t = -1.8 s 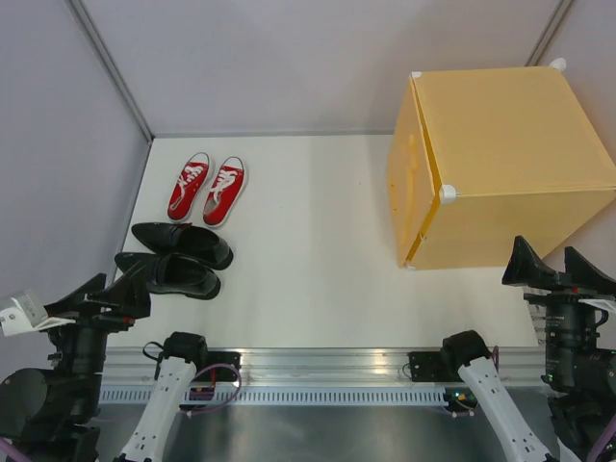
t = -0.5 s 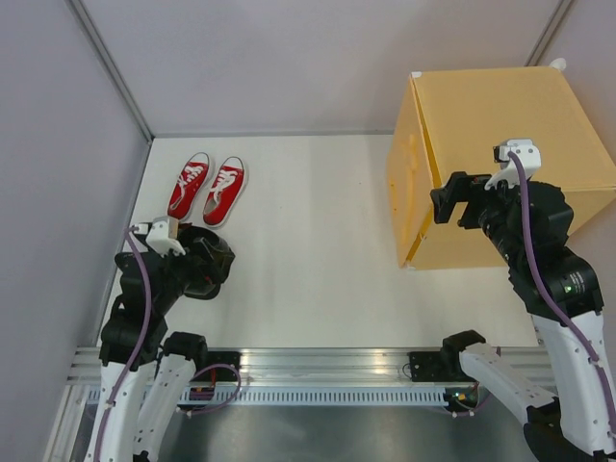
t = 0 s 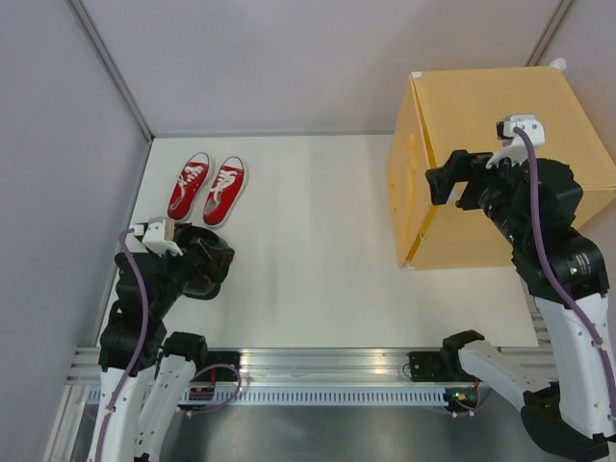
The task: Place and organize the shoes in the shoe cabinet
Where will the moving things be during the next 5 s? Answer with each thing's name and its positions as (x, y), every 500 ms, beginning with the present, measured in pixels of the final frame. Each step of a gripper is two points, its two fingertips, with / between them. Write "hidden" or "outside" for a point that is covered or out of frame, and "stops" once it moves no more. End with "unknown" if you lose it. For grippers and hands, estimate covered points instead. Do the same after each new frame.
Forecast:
yellow cabinet door: (412, 171) (412, 171) (412, 171) (410, 171) (387, 164) (354, 149) (349, 133) (344, 116) (344, 103) (347, 98) (347, 97)
robot's left gripper: (201, 251)/(231, 249) (202, 251)/(232, 249) (203, 251)/(233, 248) (203, 251)/(233, 248) (203, 251)/(233, 248) (203, 251)/(233, 248) (203, 251)/(233, 248) (203, 251)/(233, 248) (195, 251)/(225, 245) (195, 262)/(222, 243) (195, 264)/(213, 245)
robot's right gripper: (428, 170)/(468, 167) (412, 173)/(450, 168) (401, 175)/(439, 170) (393, 186)/(431, 180) (357, 201)/(391, 190) (286, 189)/(316, 170) (312, 167)/(334, 159) (309, 160)/(329, 153) (306, 180)/(333, 170) (324, 217)/(354, 205) (332, 233)/(361, 221)

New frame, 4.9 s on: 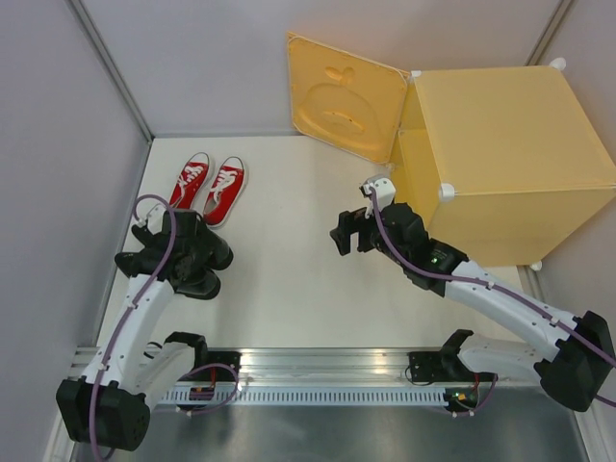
black leather shoe: (168, 275) (168, 275) (168, 277) (148, 254) (185, 205) (268, 206) (327, 211) stops
robot's left gripper: (193, 262)/(214, 241) (192, 274)/(204, 259) (193, 269)/(194, 269) (168, 265)/(168, 265) (202, 214)/(202, 214) (304, 203)/(304, 203) (323, 232)/(323, 232) (314, 207)/(334, 228) (216, 162)/(251, 160) (178, 194)/(214, 185) (170, 193)/(206, 183)
robot's right gripper: (331, 232)/(360, 220) (336, 236)/(364, 224) (336, 240)/(364, 228) (336, 239)/(364, 227) (338, 237)/(367, 225) (353, 231)/(383, 219) (361, 232)/(392, 221) (356, 236)/(386, 224) (316, 227)/(339, 207) (291, 241)/(305, 224) (293, 248)/(301, 237)

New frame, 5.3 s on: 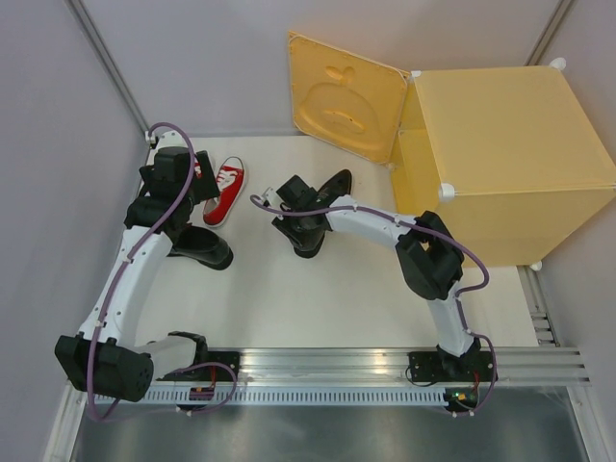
black leather shoe: (322, 214) (327, 211) (375, 183) (401, 176) (413, 178) (421, 182) (423, 183) (424, 184) (424, 184) (428, 184) (434, 183)
robot's right gripper: (294, 245)/(299, 238) (296, 235)/(301, 230) (338, 188)/(345, 187) (362, 175)/(367, 174) (372, 177)/(378, 175) (380, 185)/(386, 183) (384, 181)/(400, 177) (373, 179)/(397, 171) (355, 178)/(379, 170) (353, 194)/(373, 188) (364, 194)/(385, 189)

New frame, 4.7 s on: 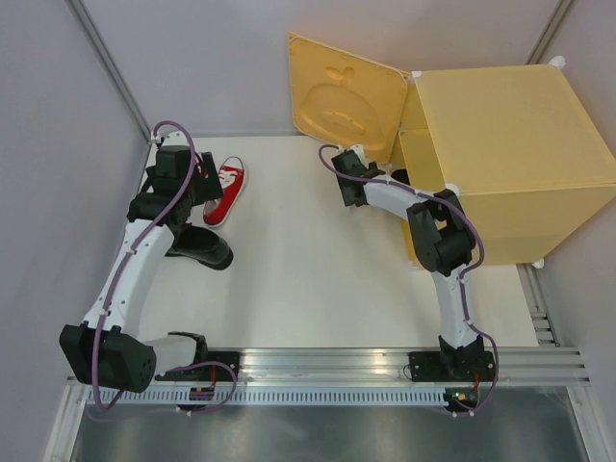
black leather shoe: (183, 244) (183, 244) (183, 244) (183, 244) (183, 244) (183, 244) (183, 244) (183, 245) (183, 246) (195, 240) (234, 219)
robot's left gripper: (179, 194)/(214, 185) (178, 195)/(213, 185) (180, 195)/(214, 186) (179, 195)/(214, 186) (179, 195)/(213, 185) (170, 213)/(203, 197) (179, 259)/(204, 238) (182, 270)/(198, 249) (185, 273)/(194, 259) (189, 271)/(189, 271) (186, 241)/(186, 241)
robot's right gripper: (358, 198)/(378, 192) (368, 190)/(389, 187) (376, 187)/(397, 184) (372, 189)/(395, 187) (331, 185)/(354, 176) (300, 212)/(324, 199) (334, 224)/(362, 210) (337, 228)/(364, 214) stops

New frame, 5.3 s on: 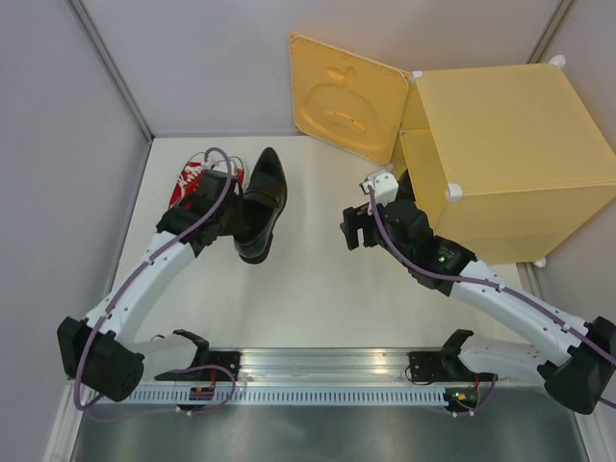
black leather shoe: (261, 205) (325, 220) (347, 244) (347, 244) (347, 244) (347, 244) (347, 244) (353, 228) (360, 221) (355, 222) (374, 224)
robot's left gripper: (240, 222)/(240, 222) (317, 219)/(317, 219) (323, 232)/(330, 239) (308, 201)/(332, 218) (195, 176)/(229, 167) (161, 204)/(197, 190) (161, 211)/(197, 197) stops
robot's right gripper: (341, 225)/(368, 212) (348, 226)/(376, 213) (349, 228)/(377, 216) (346, 235)/(373, 222) (319, 248)/(343, 234) (295, 256)/(317, 244) (297, 262)/(312, 253) (304, 259)/(304, 259) (320, 235)/(320, 235) (307, 240)/(307, 240) (324, 240)/(324, 240)

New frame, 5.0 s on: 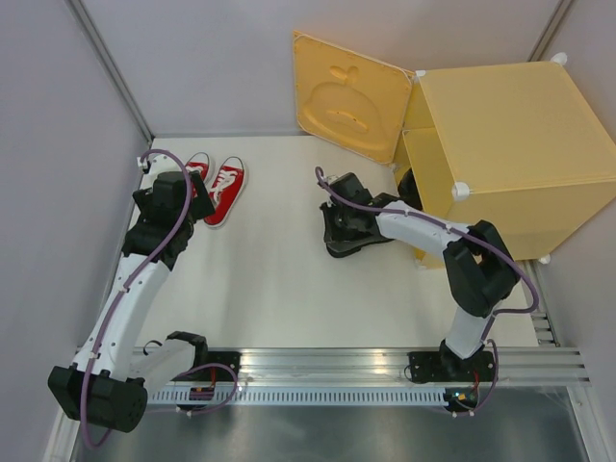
black leather shoe: (376, 224) (406, 211) (420, 214) (421, 215) (421, 215) (428, 213) (437, 210) (443, 207) (446, 206) stops
robot's right gripper: (327, 239)/(327, 239) (358, 218)/(358, 218) (373, 212)/(379, 211) (376, 208)/(392, 207) (381, 203)/(388, 202) (392, 200)/(392, 200) (405, 196)/(405, 196) (414, 189)/(414, 189) (415, 189)/(415, 189) stops

